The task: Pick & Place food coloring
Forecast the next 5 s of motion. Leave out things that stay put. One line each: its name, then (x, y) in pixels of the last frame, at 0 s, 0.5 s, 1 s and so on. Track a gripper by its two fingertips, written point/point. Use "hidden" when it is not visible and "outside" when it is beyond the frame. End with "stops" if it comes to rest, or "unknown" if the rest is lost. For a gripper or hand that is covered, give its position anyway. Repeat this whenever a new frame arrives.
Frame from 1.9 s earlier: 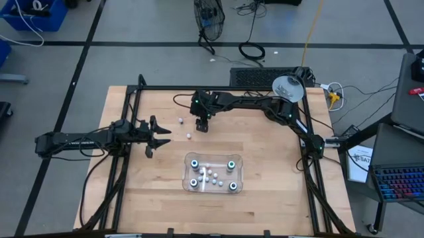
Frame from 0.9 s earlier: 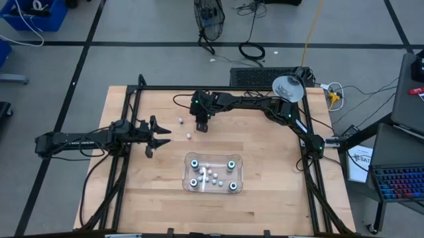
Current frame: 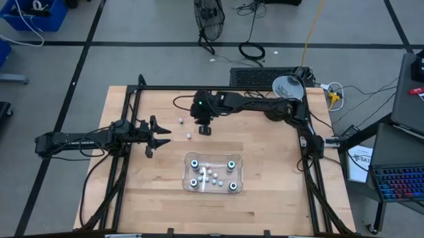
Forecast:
robot's right gripper: (195, 121)/(195, 120) (203, 152)/(203, 150) (212, 168)/(212, 166) (215, 167)/(215, 165) (213, 167)/(213, 159) (235, 143)/(234, 134) (289, 130)/(286, 121) (298, 132)/(295, 123) (289, 118)/(289, 112) (272, 131)/(273, 124) (266, 147)/(265, 140)

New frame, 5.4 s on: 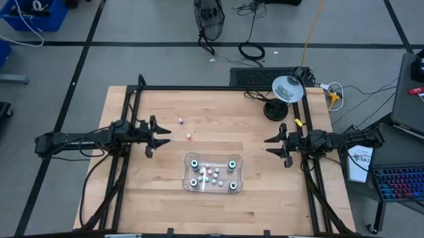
robot's left gripper: (172, 132)/(172, 140) (169, 128)/(168, 136) (171, 116)/(175, 123) (176, 112)/(181, 118) (179, 116)/(184, 123) (180, 117)/(185, 124) (179, 119)/(183, 124) (179, 118)/(182, 123) (179, 118)/(182, 123) (180, 120)/(181, 122) (193, 125)/(193, 127)

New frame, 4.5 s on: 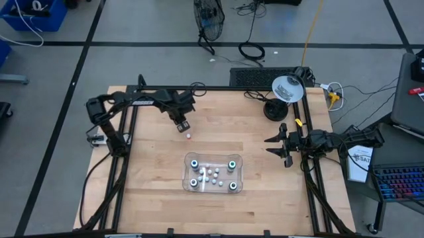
small red food coloring bottle: (189, 136) (189, 136) (189, 136) (189, 136) hidden hidden hidden hidden hidden (199, 135) (200, 133)
robot's left gripper: (180, 120)/(181, 122) (193, 125)/(193, 127) (212, 160)/(211, 163) (216, 163)/(215, 166) (215, 163)/(214, 166) (215, 162)/(214, 167) (214, 153)/(213, 161) (188, 131)/(189, 138) (186, 134)/(187, 141) (191, 134)/(191, 141) (193, 128)/(193, 135)

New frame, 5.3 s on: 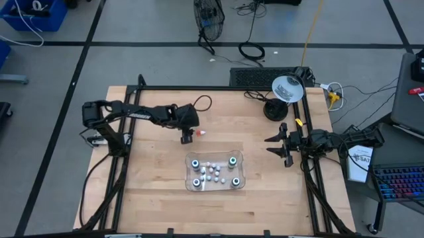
small red food coloring bottle: (200, 133) (199, 136) (202, 135) (205, 134) (208, 134) (209, 133) (209, 133) (209, 133) (210, 134) (210, 134) (208, 129)
robot's left gripper: (194, 124)/(194, 131) (199, 130)/(199, 136) (202, 132)/(202, 138) (202, 131)/(202, 138) (207, 128)/(205, 134) (209, 128)/(207, 135) (211, 130)/(208, 136) (210, 130)/(208, 136) (211, 130)/(209, 137) (209, 134)/(208, 136) (209, 128)/(208, 130)

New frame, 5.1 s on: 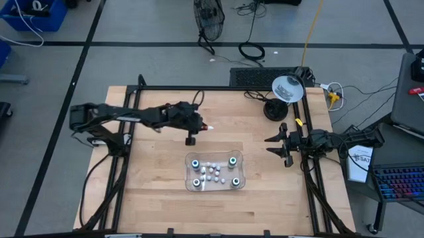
small red food coloring bottle: (207, 128) (207, 136) (208, 142) (209, 141) (209, 142) (211, 143) (215, 147) (219, 151) (222, 153) hidden hidden
robot's left gripper: (208, 127)/(208, 129) (208, 137)/(208, 139) (209, 141)/(209, 143) (211, 139)/(211, 142) (211, 140)/(211, 142) (211, 141)/(211, 143) (211, 141)/(211, 143) (211, 135)/(211, 144) (204, 125)/(204, 140) stops
robot's right gripper: (265, 148)/(264, 141) (267, 143)/(267, 136) (268, 131)/(269, 125) (235, 138)/(237, 131) (213, 145)/(214, 138) (211, 144)/(212, 137) (211, 143)/(211, 140) (214, 145)/(214, 143) (224, 157)/(224, 155) (225, 170)/(225, 168) (227, 171)/(226, 169)

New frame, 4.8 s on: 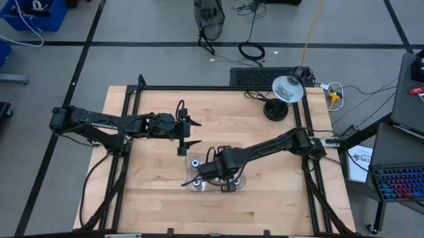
robot's left gripper: (203, 125)/(203, 139) (203, 125)/(203, 139) (203, 125)/(203, 139) (203, 125)/(203, 139) (198, 122)/(199, 136) (176, 124)/(177, 138) (173, 127)/(173, 140) (173, 128)/(173, 141) (173, 125)/(173, 138) (172, 123)/(173, 134) (168, 121)/(171, 131)
robot's right gripper: (226, 170)/(225, 168) (227, 172)/(227, 170) (228, 176)/(228, 174) (226, 177)/(226, 171) (242, 168)/(242, 161) (287, 137)/(287, 131) (286, 151)/(283, 144) (279, 155)/(277, 148) (270, 147)/(269, 141) stops

